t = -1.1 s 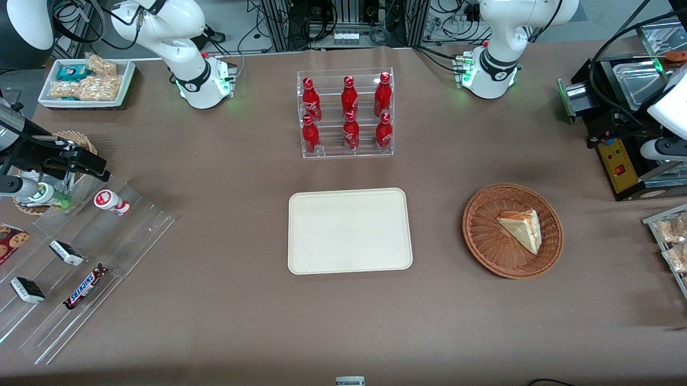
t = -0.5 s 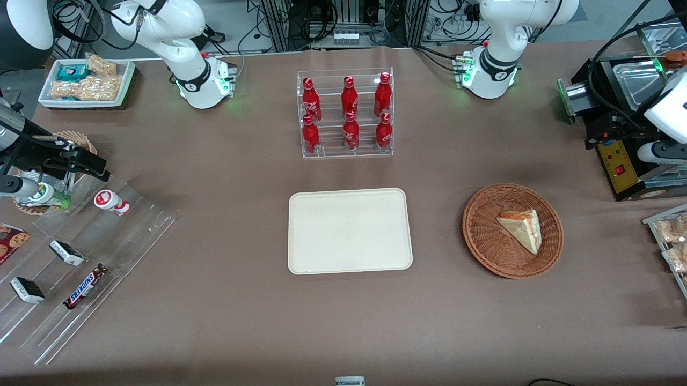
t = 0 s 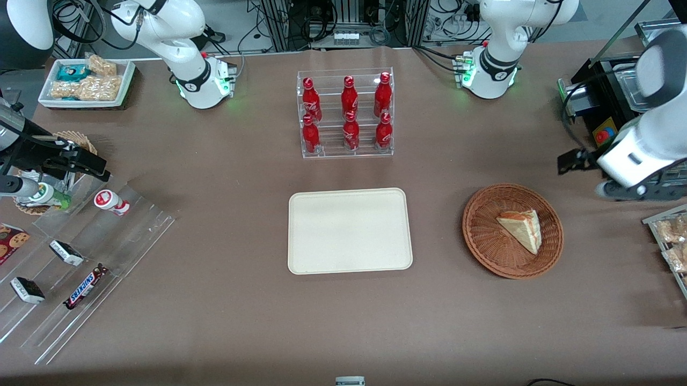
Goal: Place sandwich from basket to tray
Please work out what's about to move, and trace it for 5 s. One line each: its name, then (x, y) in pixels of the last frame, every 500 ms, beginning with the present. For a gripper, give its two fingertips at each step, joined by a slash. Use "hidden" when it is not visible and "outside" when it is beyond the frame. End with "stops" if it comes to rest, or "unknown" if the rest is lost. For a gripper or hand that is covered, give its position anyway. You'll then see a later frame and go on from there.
triangular sandwich: (522, 228) (522, 228) (522, 228) (522, 228) (522, 228) (465, 231) (394, 235) (348, 233) stops
gripper: (562, 170)/(602, 172) (533, 203)/(566, 202) (529, 228)/(551, 209) (519, 235)/(535, 214) (521, 226)/(527, 217) (475, 224)/(479, 220) (384, 222)/(389, 221) (345, 220)/(350, 219) (342, 222)/(353, 220) (338, 216)/(371, 209) (416, 217)/(452, 209)

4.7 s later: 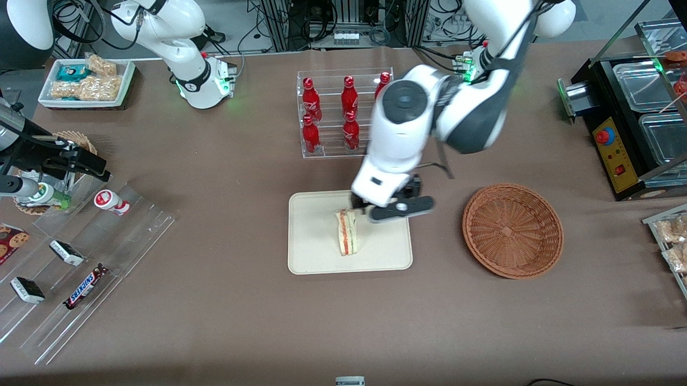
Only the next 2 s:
gripper: (364, 212)/(399, 204) (450, 220)/(486, 213) (526, 189)/(566, 188) (583, 162)/(627, 164) (585, 150)/(630, 153)

